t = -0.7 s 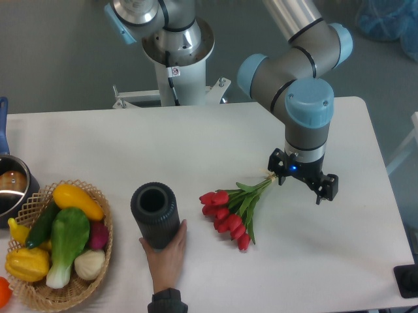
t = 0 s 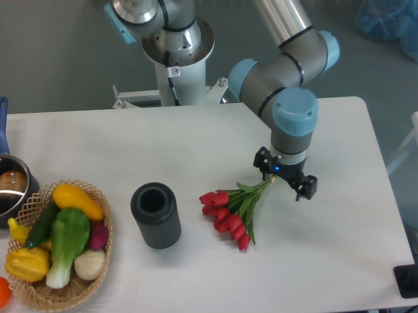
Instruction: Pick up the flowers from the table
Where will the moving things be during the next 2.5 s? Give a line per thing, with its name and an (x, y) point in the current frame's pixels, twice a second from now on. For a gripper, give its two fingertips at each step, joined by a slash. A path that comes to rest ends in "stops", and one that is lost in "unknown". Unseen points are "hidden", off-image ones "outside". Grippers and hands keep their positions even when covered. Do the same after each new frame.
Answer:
bunch of red tulips: (242, 205) (242, 205) (242, 205) (245, 207) (249, 208) (251, 209)
gripper: (297, 196)/(267, 177) (273, 197)/(245, 176) (253, 200)/(226, 180) (250, 209)/(225, 188) (241, 203)/(241, 203) (254, 203)/(254, 203)

